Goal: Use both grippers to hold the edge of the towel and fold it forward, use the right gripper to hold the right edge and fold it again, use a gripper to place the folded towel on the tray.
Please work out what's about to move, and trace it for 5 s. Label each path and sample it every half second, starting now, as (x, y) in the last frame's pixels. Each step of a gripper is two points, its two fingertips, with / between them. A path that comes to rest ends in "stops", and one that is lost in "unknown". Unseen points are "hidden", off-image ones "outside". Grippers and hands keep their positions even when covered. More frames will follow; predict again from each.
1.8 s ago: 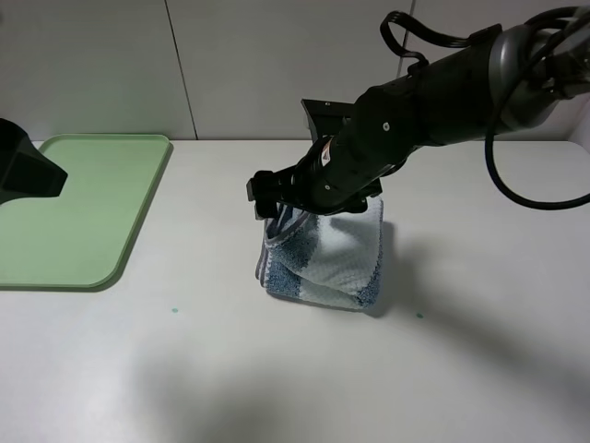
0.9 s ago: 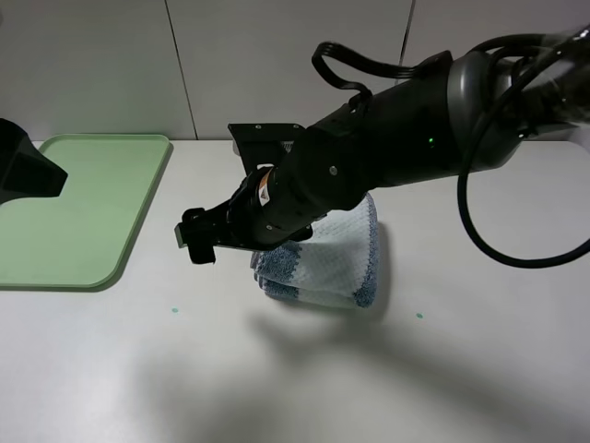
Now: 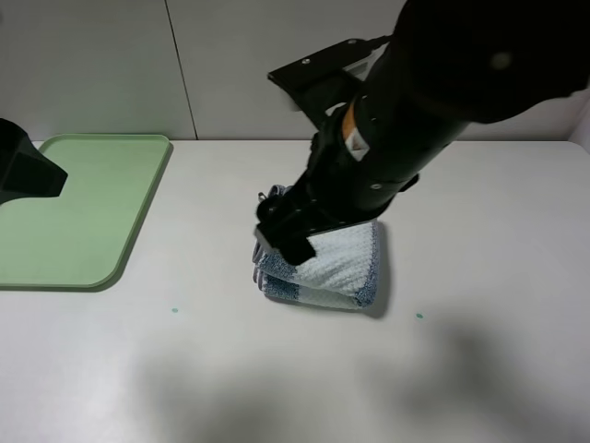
left gripper: (64, 185)/(61, 187) (64, 185)/(61, 187) (64, 185)/(61, 187) (64, 185)/(61, 187) (64, 185)/(61, 187) (64, 185)/(61, 187) (64, 185)/(61, 188) (64, 186)/(61, 188) (76, 191)/(74, 194) (141, 195)/(138, 198) (217, 205)/(213, 208)
right gripper: (301, 262)/(267, 249) (416, 283)/(396, 271) (532, 303)/(524, 292) (567, 307)/(562, 291) outside outside outside outside outside outside outside

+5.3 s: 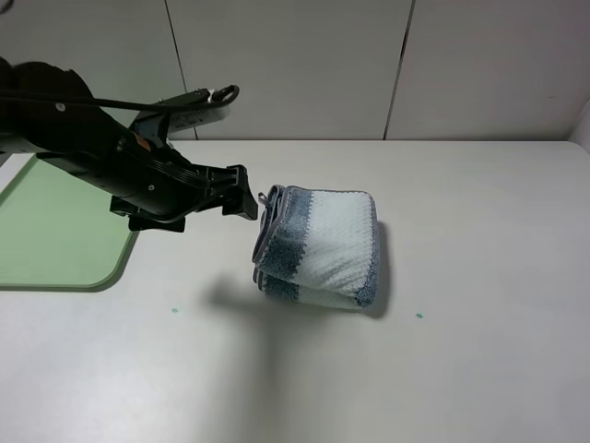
blue and white towel: (318, 247) (318, 247) (318, 247) (318, 247) (318, 248) (326, 245) (336, 242) (335, 241) (330, 240) (303, 238) (271, 237)
left gripper: (256, 212)/(252, 215) (269, 209)/(258, 222) (283, 206)/(266, 229) (299, 211)/(276, 241) (299, 222)/(276, 249) (312, 234)/(290, 257) (326, 234)/(302, 255) (331, 235)/(311, 252) (333, 237)/(321, 249) (307, 229)/(297, 240) (274, 219)/(266, 230)

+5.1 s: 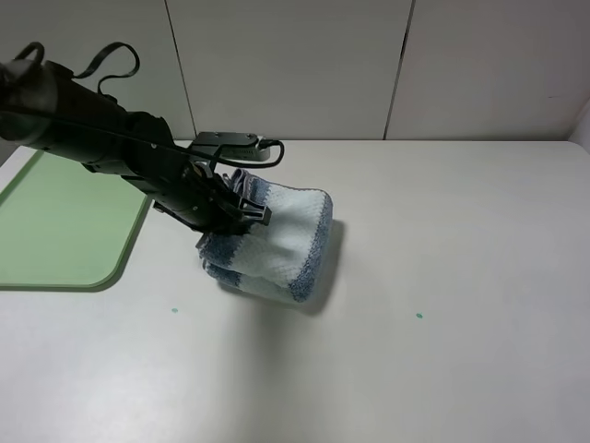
blue and white towel: (266, 236) (219, 216) (171, 201) (124, 189) (84, 182) (72, 188) (67, 199) (64, 208) stops
left gripper: (269, 217)/(261, 228) (222, 188)/(214, 200) (171, 166)/(164, 179) (123, 150)/(117, 163) (88, 148)/(83, 161) (79, 162)/(74, 174) (76, 181)/(72, 193) (72, 192)/(64, 212) (66, 185)/(57, 201) outside outside

